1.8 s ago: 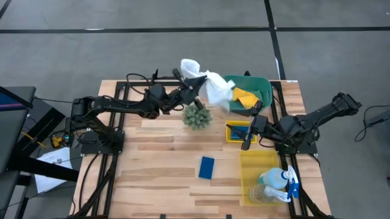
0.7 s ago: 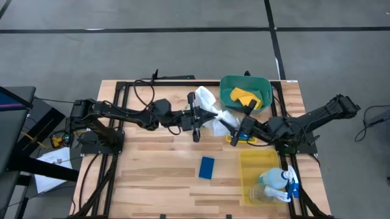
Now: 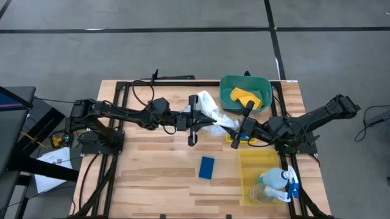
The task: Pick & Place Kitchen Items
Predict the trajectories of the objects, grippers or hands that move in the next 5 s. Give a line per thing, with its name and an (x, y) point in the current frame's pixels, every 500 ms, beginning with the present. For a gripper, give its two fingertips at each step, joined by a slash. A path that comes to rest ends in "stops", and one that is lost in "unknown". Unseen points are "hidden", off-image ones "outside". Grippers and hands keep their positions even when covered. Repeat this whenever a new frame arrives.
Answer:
white cloth: (213, 116) (213, 118) (222, 114) (219, 118) (221, 123) (221, 120) (224, 108) (224, 106) (225, 105) (227, 98) (239, 90)
robot's left gripper: (216, 123)/(216, 123) (217, 125)/(217, 125) (217, 118)/(217, 122) (207, 118)/(206, 127) (177, 118)/(176, 128) (154, 120)/(154, 125) (156, 126)/(156, 130) (155, 132)/(155, 132) (153, 132)/(153, 132) (154, 134)/(154, 134) (156, 136)/(156, 136)
robot's right gripper: (217, 122)/(223, 110) (218, 122)/(218, 121) (225, 120)/(225, 119) (226, 119)/(226, 119) (229, 117)/(229, 117) (228, 112)/(228, 111) (231, 100)/(231, 100) (233, 97)/(233, 97) (233, 97)/(233, 97) (237, 91)/(237, 91) (246, 82)/(246, 82)

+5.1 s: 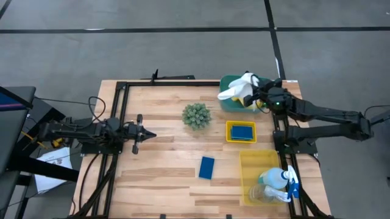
white cloth: (241, 89) (238, 92) (236, 94) stops
robot's right gripper: (250, 82)/(250, 81) (250, 85)/(250, 85) (243, 87)/(243, 86) (243, 86)/(244, 86) (242, 87)/(245, 86) (242, 88)/(253, 82) (239, 93)/(245, 90) (234, 100)/(234, 100) (232, 103)/(232, 103) (234, 101)/(234, 101) (236, 99)/(236, 99)

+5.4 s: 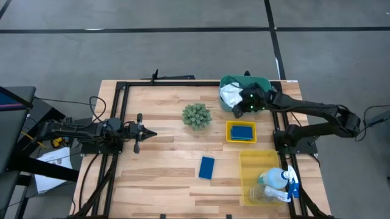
robot's right gripper: (234, 105)/(234, 105) (231, 108)/(231, 108) (231, 107)/(231, 107) (234, 106)/(234, 106) (235, 104)/(235, 104) (238, 105)/(238, 105) (241, 103)/(241, 103) (240, 103)/(240, 103) (237, 102)/(237, 102) (242, 95)/(242, 95) (237, 101)/(237, 101)

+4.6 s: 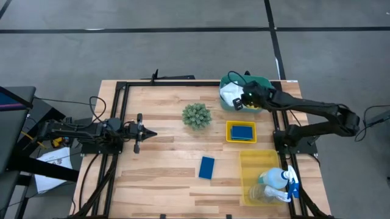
blue sponge: (207, 168) (207, 168) (207, 168) (207, 168) (207, 168) (207, 168) (206, 168) (206, 168) (206, 168) (212, 159) (220, 147)
robot's right gripper: (241, 95)/(241, 95) (236, 103)/(236, 103) (228, 126)/(229, 122) (219, 147)/(220, 140) (210, 160)/(212, 156) (206, 164)/(209, 159) (208, 161)/(211, 156) (208, 163)/(211, 158) (209, 161)/(210, 161) (209, 159)/(209, 159) (224, 143)/(224, 143)

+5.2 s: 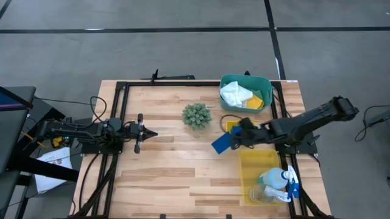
blue sponge: (224, 142) (238, 135) (244, 130) stops
robot's right gripper: (231, 138)/(231, 138) (244, 134)/(244, 134) (255, 130)/(255, 130) (253, 128)/(253, 128) (251, 130)/(251, 130) (251, 131)/(251, 131) (250, 131)/(251, 131) (249, 129)/(252, 129) (248, 122)/(253, 120) (247, 118)/(248, 118) (226, 123)/(226, 123)

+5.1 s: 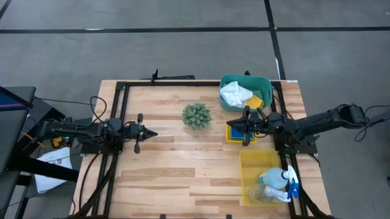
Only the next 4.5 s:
robot's right gripper: (226, 123)/(226, 123) (238, 124)/(238, 124) (246, 129)/(246, 129) (244, 133)/(244, 133) (244, 130)/(244, 130) stops

